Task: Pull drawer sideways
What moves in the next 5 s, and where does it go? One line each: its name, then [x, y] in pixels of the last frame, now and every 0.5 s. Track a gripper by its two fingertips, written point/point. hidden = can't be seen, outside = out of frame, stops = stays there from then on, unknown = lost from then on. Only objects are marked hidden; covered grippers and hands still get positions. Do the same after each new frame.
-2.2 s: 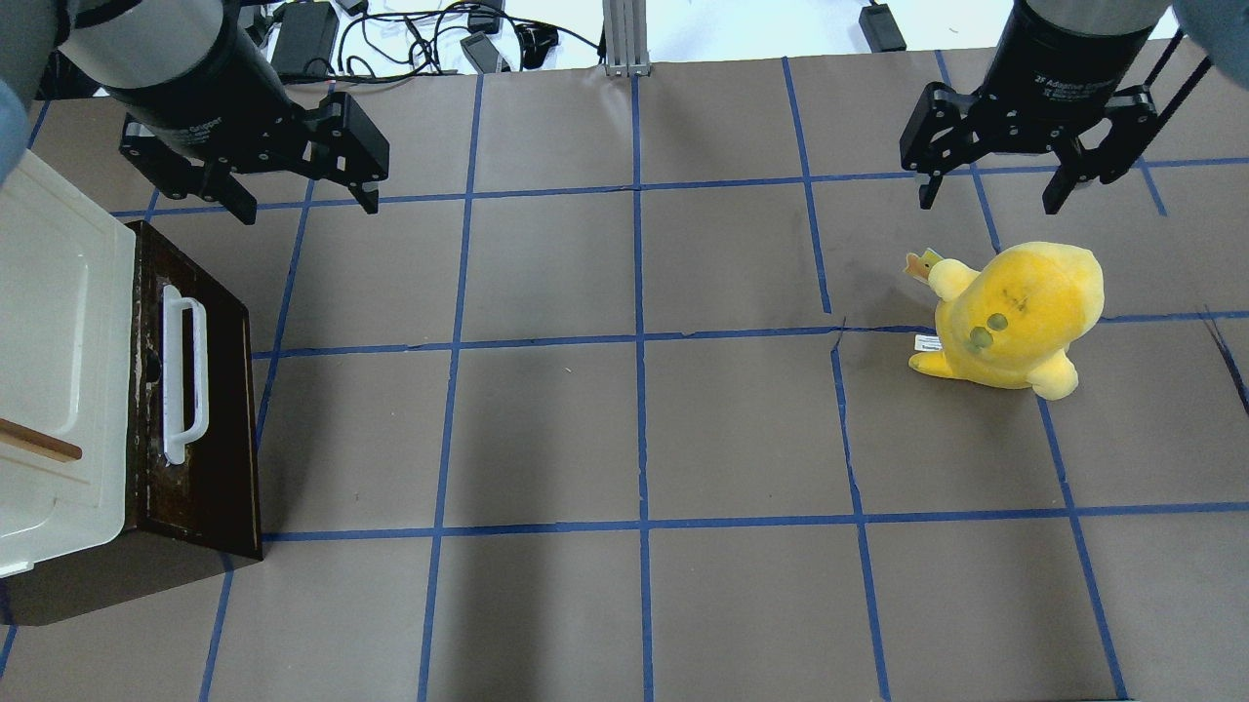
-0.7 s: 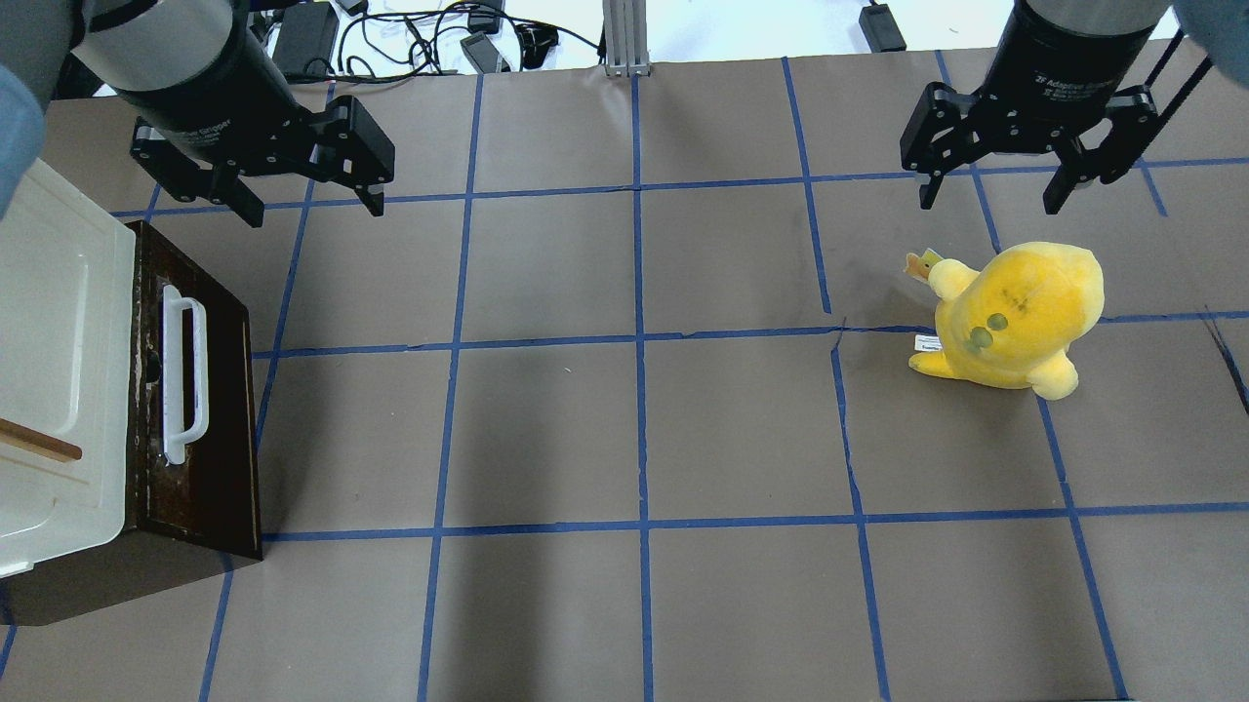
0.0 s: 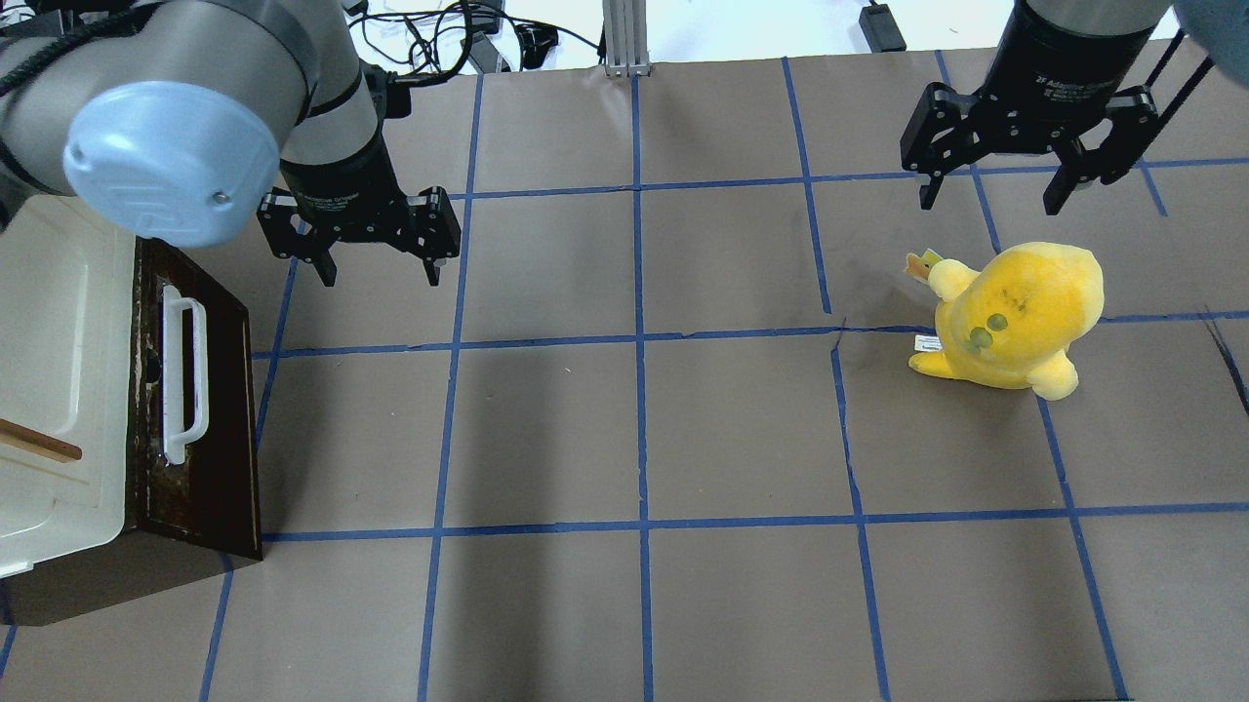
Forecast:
robot's left gripper: [337, 278]/[432, 275] [320, 342]/[408, 359] [248, 366]/[319, 408] [183, 344]/[243, 397] [173, 352]/[226, 402] [170, 352]/[204, 388] [171, 351]/[198, 381] [188, 341]/[205, 362] [194, 336]/[210, 358] stops

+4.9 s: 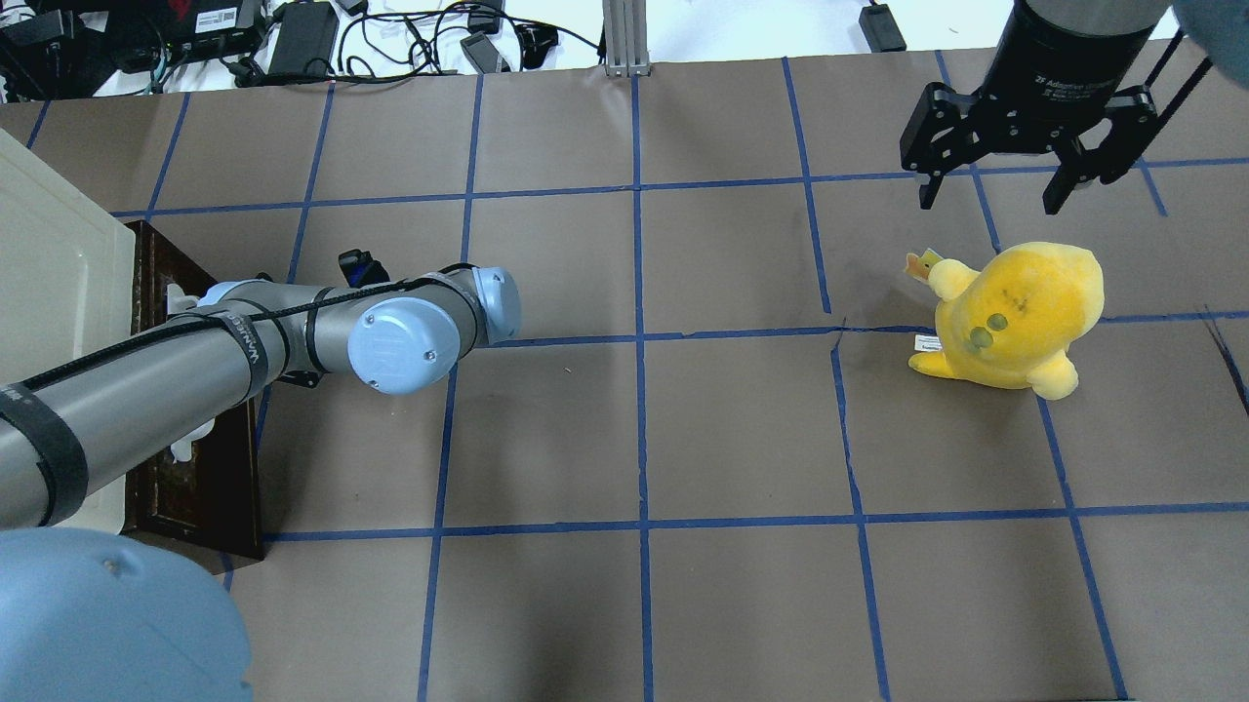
dark wooden drawer with white handle: [133, 388] [133, 388] [133, 388] [133, 388] [133, 388] [133, 388] [145, 386] [153, 386] [161, 385] [169, 384] [180, 383]
robot's left gripper: [203, 336]/[217, 355] [193, 325]/[222, 362] [175, 325]/[211, 368] [177, 336]/[198, 362] [179, 339]/[195, 359] [185, 339]/[200, 359] [195, 337]/[210, 358] [201, 337]/[216, 357] [213, 335]/[227, 355] [229, 332]/[242, 353] [238, 329]/[251, 350]

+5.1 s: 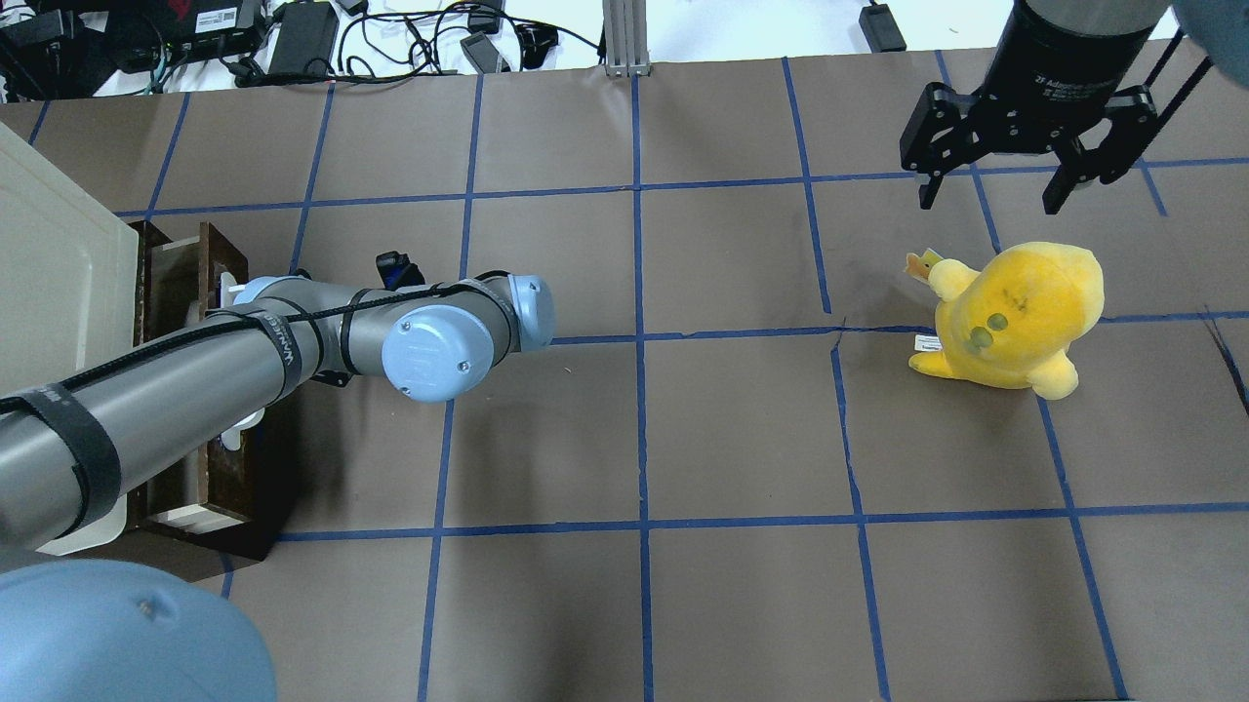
dark wooden drawer with white handle: [183, 382] [187, 377] [190, 378] [197, 379] [200, 378] [202, 377] stops
robot's left gripper: [238, 328]/[251, 349] [239, 317]/[252, 338] [247, 325]/[260, 346] [255, 327]/[269, 348] [255, 319]/[268, 340] [257, 319]/[269, 340] [260, 319]/[274, 341] [270, 286]/[313, 341] [300, 277]/[373, 320] [315, 266]/[408, 286] [291, 230]/[393, 234]

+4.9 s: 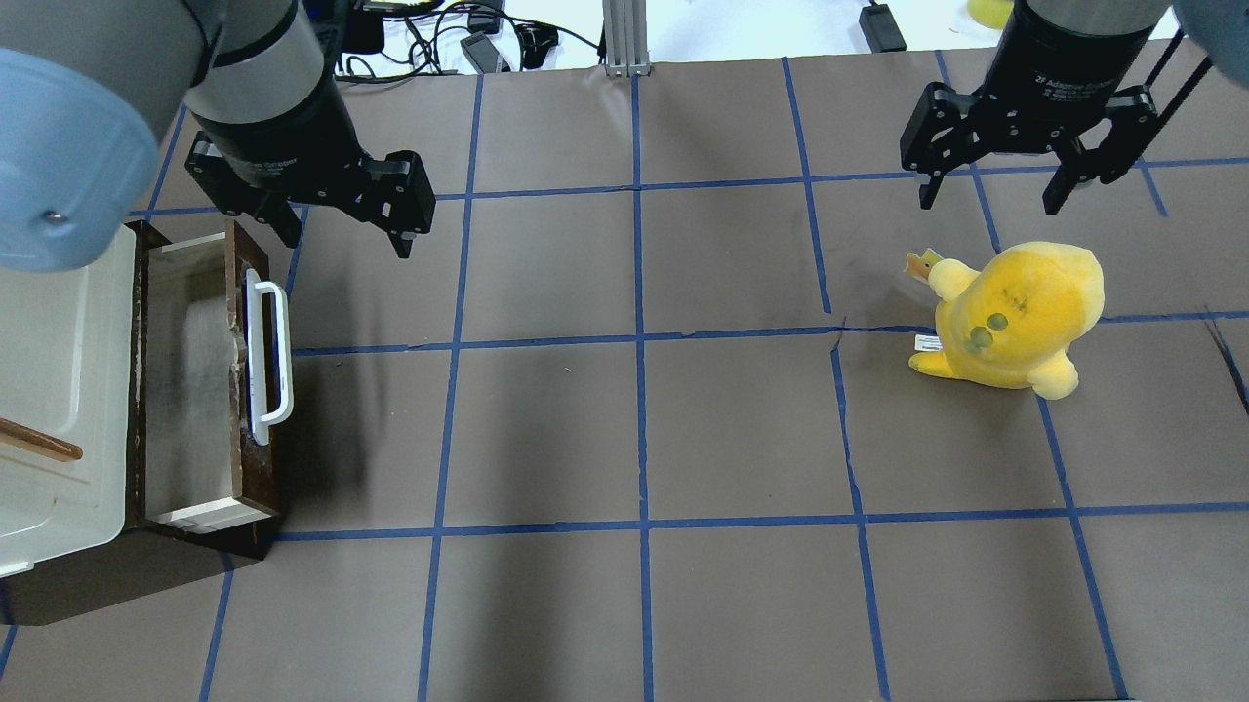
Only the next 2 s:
robot's left gripper: [301, 239]/[402, 247] [262, 218]/[371, 209] [253, 217]/[363, 206] stops

